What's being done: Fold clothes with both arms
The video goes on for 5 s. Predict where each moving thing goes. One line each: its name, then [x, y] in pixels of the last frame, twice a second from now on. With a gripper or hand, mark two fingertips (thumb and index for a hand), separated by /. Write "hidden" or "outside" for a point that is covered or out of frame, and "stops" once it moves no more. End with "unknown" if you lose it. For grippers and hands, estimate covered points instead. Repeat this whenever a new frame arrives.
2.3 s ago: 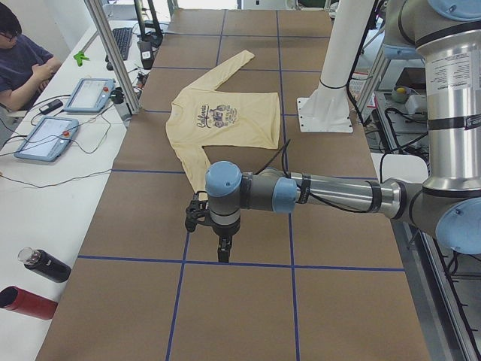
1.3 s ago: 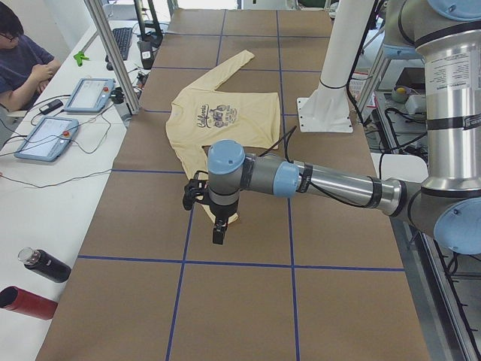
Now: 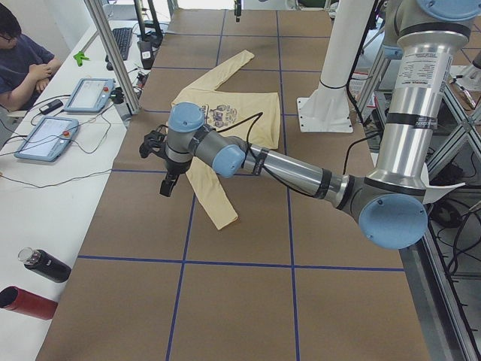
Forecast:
robot's left gripper: [168, 196]/[181, 176] [171, 201]/[185, 182] [173, 203]/[187, 183] [174, 204]/[188, 184] [176, 205]/[189, 185] [177, 207]/[190, 187] stops
robot's right gripper: [237, 25]/[235, 19] [238, 41]/[238, 35] [238, 51]/[239, 46] [238, 53]/[239, 50] [245, 52]/[245, 50] [246, 53]/[246, 51] [246, 53]/[246, 52] [246, 52]/[246, 52] [243, 49]/[243, 49] [233, 43]/[233, 42] [222, 50]/[222, 50]

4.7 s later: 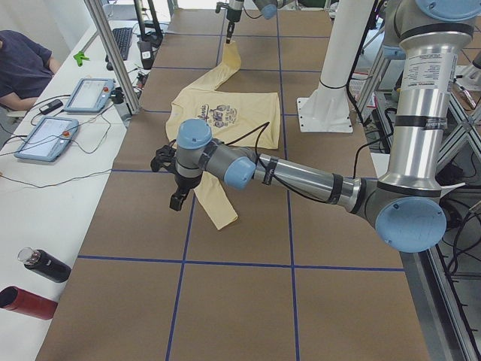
hand on the right: outside outside outside outside outside outside outside outside [37, 63]/[44, 68] [59, 71]/[67, 73] [75, 77]/[84, 77]
robot's left gripper: [178, 209]/[192, 188] [178, 210]/[191, 190] [178, 211]/[192, 191] [178, 211]/[192, 191] [178, 210]/[191, 189] [178, 210]/[191, 190] [178, 211]/[192, 191] [177, 205]/[190, 185] [173, 191]/[185, 170] [173, 189]/[186, 168] [180, 188]/[191, 168]
robot's right gripper: [227, 44]/[227, 44] [216, 57]/[216, 57] [197, 76]/[197, 76] [189, 101]/[189, 101] [188, 114]/[188, 114] [189, 117]/[189, 117] [187, 119]/[190, 110] [183, 99]/[188, 89] [178, 60]/[185, 55] [180, 36]/[188, 34] [205, 29]/[208, 24]

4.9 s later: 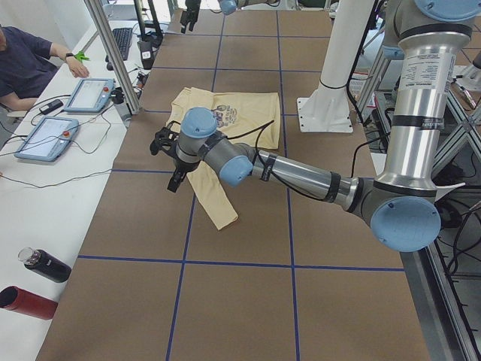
robot's left gripper: [177, 188]/[189, 168] [193, 193]/[202, 173] [214, 213]/[218, 193] [223, 222]/[226, 203] [226, 224]/[228, 208] [230, 224]/[232, 209] [232, 221]/[233, 210] [232, 220]/[234, 212] [232, 212]/[233, 212] [227, 185]/[227, 185] [211, 129]/[211, 129]
robot's right gripper: [198, 31]/[201, 27] [223, 19]/[222, 14] [229, 16]/[228, 10] stops

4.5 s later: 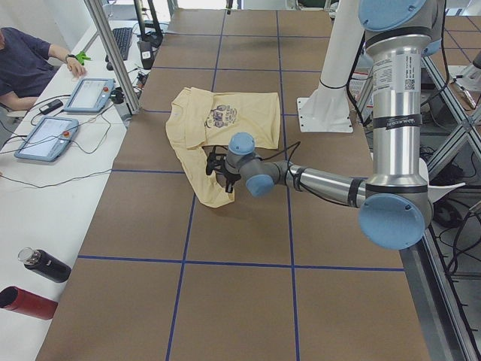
yellow long-sleeved shirt: [216, 129] [216, 125] [217, 122] stops
robot's left gripper: [228, 190]/[228, 189] [212, 133]/[212, 132] [202, 98]/[202, 98] [191, 74]/[192, 74] [202, 77]/[201, 77] [206, 77]/[205, 75] [209, 75]/[204, 63] [216, 89]/[216, 76] [229, 118]/[232, 104] [239, 141]/[244, 126] [252, 150]/[255, 136]
robot's right gripper: [228, 15]/[227, 10] [228, 15]/[226, 10] [228, 15]/[226, 10] [228, 15]/[226, 10] [227, 15]/[226, 10] [227, 15]/[226, 10] [226, 16]/[225, 10] [225, 24]/[226, 19] [235, 40]/[237, 35] [255, 58]/[257, 52] [265, 69]/[267, 62]

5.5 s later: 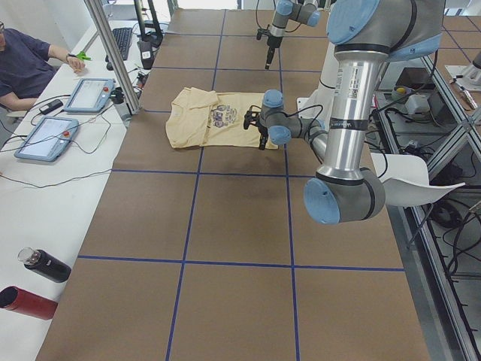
robot's left gripper: [263, 149]/[265, 139] [270, 149]/[272, 141] [271, 149]/[272, 144] [272, 145]/[272, 145] [272, 144]/[272, 144] [272, 142]/[272, 142] [272, 142]/[272, 142] [272, 142]/[272, 142] [272, 142]/[272, 142] [272, 142]/[272, 142] [273, 138]/[273, 138]
robot's right gripper: [266, 70]/[267, 63] [266, 70]/[267, 63] [266, 70]/[267, 63] [266, 71]/[267, 65] [266, 83]/[269, 75] [270, 92]/[272, 86] [271, 95]/[273, 90] stops

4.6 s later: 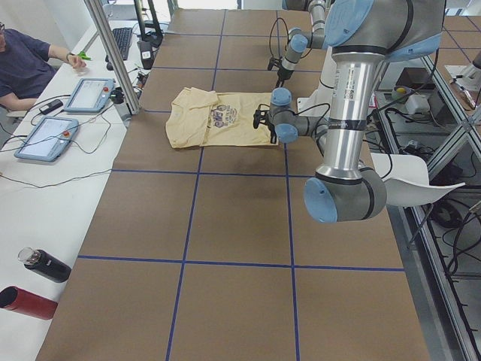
yellow long-sleeved shirt: [219, 119] [230, 117] [241, 115] [249, 116] [249, 120] [245, 121] [241, 123] stops
robot's left gripper: [273, 142]/[273, 142] [275, 136]/[275, 136] [290, 114]/[290, 114] [308, 94]/[308, 94] [289, 109]/[289, 109] [256, 118]/[256, 118] [238, 118]/[238, 118] [228, 129]/[228, 129] [222, 138]/[222, 138] [219, 140]/[219, 140] [216, 141]/[219, 132]
robot's right gripper: [274, 96]/[274, 95] [272, 92]/[272, 92] [277, 72]/[277, 71] [293, 57]/[293, 57] [276, 69]/[276, 68] [253, 78]/[253, 77] [237, 79]/[237, 78] [228, 83]/[228, 83] [223, 88]/[223, 88] [220, 86]/[220, 86] [217, 85]/[219, 81]

